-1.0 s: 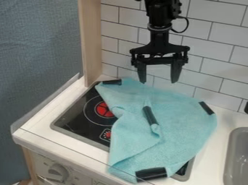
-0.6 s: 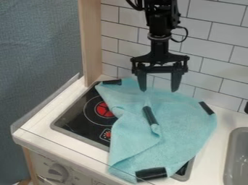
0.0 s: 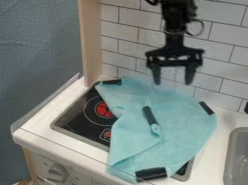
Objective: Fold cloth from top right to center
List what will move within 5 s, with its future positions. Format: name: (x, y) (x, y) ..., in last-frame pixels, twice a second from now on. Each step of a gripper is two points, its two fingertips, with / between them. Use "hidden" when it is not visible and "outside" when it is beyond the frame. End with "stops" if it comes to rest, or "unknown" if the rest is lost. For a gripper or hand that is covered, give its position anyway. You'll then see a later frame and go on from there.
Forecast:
light blue cloth with black taped corners: (156, 128) (156, 128) (156, 128) (156, 128) (156, 128) (158, 128) (159, 127) (159, 127) (160, 124) (152, 127) (147, 130)
black robot gripper: (157, 85)/(188, 85) (186, 97)/(214, 96) (201, 106)/(228, 106) (207, 113)/(231, 113) (206, 117)/(228, 117) (212, 118)/(223, 119) (214, 118)/(220, 119) (214, 115)/(219, 116) (214, 104)/(219, 105) (191, 98)/(196, 99) (165, 104)/(170, 104)

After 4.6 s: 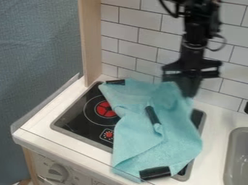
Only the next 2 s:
light blue cloth with black taped corners: (150, 128) (146, 130) (143, 132) stops
black robot gripper: (186, 97)/(191, 97) (160, 106)/(165, 106) (141, 113)/(151, 113) (133, 115)/(155, 114) (127, 113)/(157, 112)

